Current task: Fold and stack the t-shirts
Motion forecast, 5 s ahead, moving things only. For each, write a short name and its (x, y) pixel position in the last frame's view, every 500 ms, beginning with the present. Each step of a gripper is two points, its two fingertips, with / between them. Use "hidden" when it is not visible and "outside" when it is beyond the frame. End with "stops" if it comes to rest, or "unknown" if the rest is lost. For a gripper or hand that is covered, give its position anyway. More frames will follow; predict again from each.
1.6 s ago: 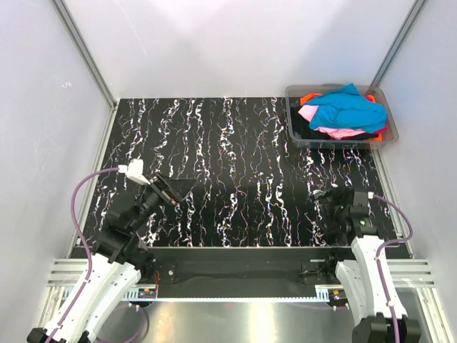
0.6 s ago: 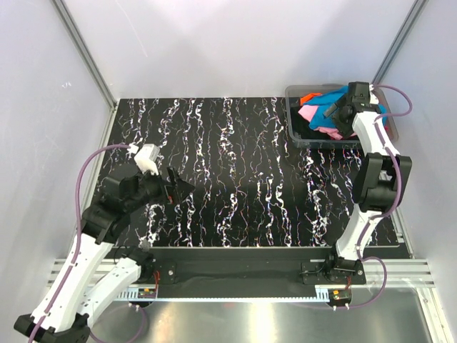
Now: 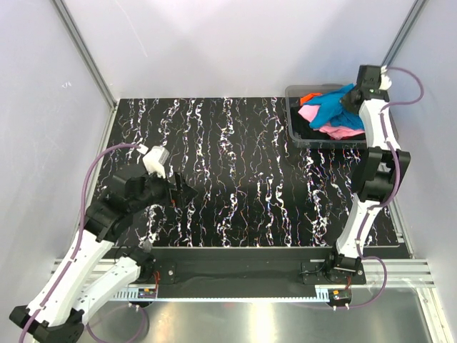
blue t-shirt: (340, 108) (300, 151) (260, 194) (251, 203) (252, 204) (251, 203) (248, 202) (247, 202) (247, 202) (242, 201) (232, 200)
robot's left gripper: (174, 187)/(196, 192) (176, 179)/(198, 184) (173, 177)/(196, 175) (202, 203)/(222, 201) (203, 217)/(224, 219) (208, 212)/(209, 212) (188, 199)/(201, 200) (179, 205)/(202, 205) (193, 209)/(198, 210) (188, 190)/(188, 190) (173, 179)/(173, 179)
robot's right gripper: (343, 104)/(343, 104) (359, 24)/(359, 24) (268, 169)/(277, 181) (282, 187)/(295, 197) (287, 186)/(302, 193) (293, 191)/(293, 191) (291, 176)/(303, 181) (260, 184)/(274, 188) (260, 193)/(266, 194) (274, 174)/(274, 174) (290, 175)/(290, 175)

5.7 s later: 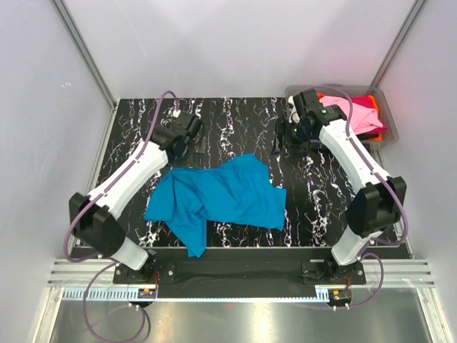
blue t-shirt: (218, 198) (218, 198) (218, 198) (218, 198) (225, 195) (214, 178) (219, 176) (227, 178) (221, 171) (219, 164) (218, 163)
robot's left gripper: (170, 166)/(195, 168) (163, 181)/(186, 179) (155, 190)/(178, 186) (161, 192)/(173, 190) (165, 188)/(165, 188) (140, 176)/(140, 176) (111, 157)/(111, 157) (146, 147)/(146, 147) (134, 145)/(158, 141) (127, 202)/(144, 189) (137, 219)/(145, 210)
robot's right gripper: (271, 155)/(289, 157) (266, 181)/(281, 184) (255, 164)/(272, 165) (259, 165)/(268, 166) (270, 164)/(270, 164) (296, 136)/(296, 136) (339, 124)/(339, 124) (290, 109)/(290, 109) (286, 112)/(300, 115) (273, 156)/(287, 159) (271, 194)/(284, 196)

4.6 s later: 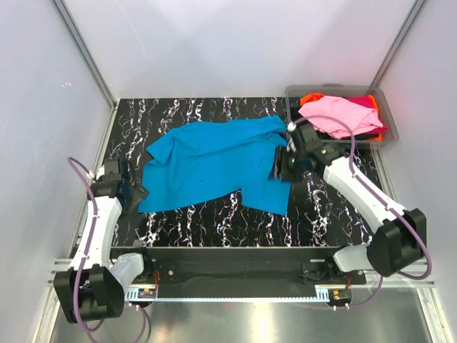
blue t-shirt: (218, 163) (218, 163) (218, 163) (218, 163) (220, 163) (220, 163) (220, 163) (217, 155) (212, 136) (213, 158) (213, 165)
robot's left gripper: (129, 213)/(143, 199) (136, 218)/(144, 209) (136, 217)/(143, 209) (139, 209)/(139, 209) (147, 208)/(147, 208) (149, 208)/(149, 208) (149, 207)/(149, 207) (137, 174)/(137, 174) (96, 117)/(96, 117) (27, 124)/(27, 124) (112, 127)/(112, 127)
robot's right gripper: (269, 179)/(281, 181) (272, 195)/(284, 197) (272, 198)/(285, 200) (274, 199)/(289, 204) (283, 211)/(292, 218) (283, 211)/(288, 216) (283, 211)/(284, 212) (288, 156)/(288, 156) (326, 92)/(326, 92) (391, 87)/(391, 87) (291, 76)/(291, 76)

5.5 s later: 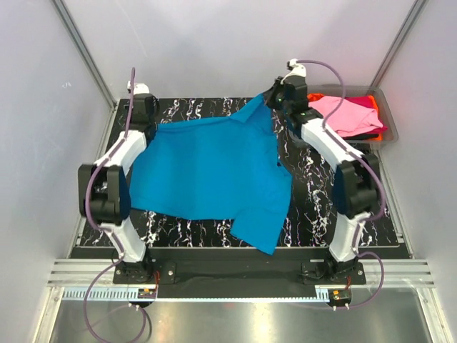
blue t-shirt: (213, 171) (211, 168) (210, 152) (204, 100) (171, 140) (195, 128) (207, 148) (219, 170) (228, 182) (220, 171) (216, 168)
robot's left gripper: (132, 122)/(132, 122) (133, 124)/(133, 124) (135, 91)/(135, 91) (27, 66)/(27, 66) outside outside outside (14, 76)/(14, 76) (127, 138)/(127, 138) (126, 130)/(126, 130) (127, 133)/(127, 133)
robot's right gripper: (265, 94)/(265, 94) (263, 95)/(263, 95) (278, 66)/(278, 66) (349, 25)/(349, 25) (353, 20)/(353, 20) outside (431, 14)/(431, 14) outside (271, 74)/(271, 74) (258, 85)/(258, 85) (261, 102)/(261, 102)

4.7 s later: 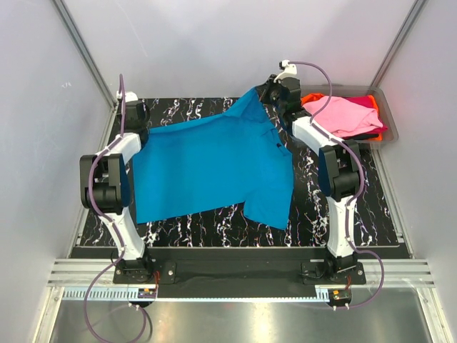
robot's left gripper: (126, 129)/(126, 129) (133, 146)/(133, 146) (137, 160)/(137, 160) (136, 165)/(136, 165) (132, 165)/(132, 165) (132, 168)/(132, 168) (122, 170)/(135, 166) (134, 159)/(144, 153) (135, 165)/(143, 159) (131, 167)/(139, 161) (129, 169)/(137, 162)
robot's right gripper: (257, 88)/(257, 88) (265, 108)/(265, 108) (268, 120)/(268, 120) (271, 128)/(271, 128) (274, 136)/(274, 136) (275, 145)/(275, 145) (274, 148)/(283, 150) (261, 117)/(274, 120) (262, 115)/(272, 116) (263, 116)/(270, 116) (263, 119)/(270, 120)

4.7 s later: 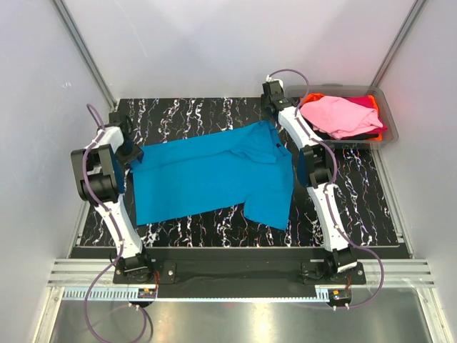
robot's left gripper: (131, 169)/(139, 162) (129, 169)/(137, 162) (129, 169)/(137, 163) (129, 169)/(136, 164) (134, 169)/(141, 164) (220, 165)/(226, 161) (237, 157)/(239, 155) (239, 154)/(241, 152) (239, 154)/(242, 151) (239, 153)/(241, 151) (237, 153)/(237, 153)
robot's right gripper: (263, 116)/(270, 117) (265, 120)/(270, 120) (274, 118)/(274, 118) (273, 118)/(281, 120) (257, 111)/(270, 112) (261, 155)/(271, 156) (275, 157)/(286, 159) (277, 156)/(287, 158) stops

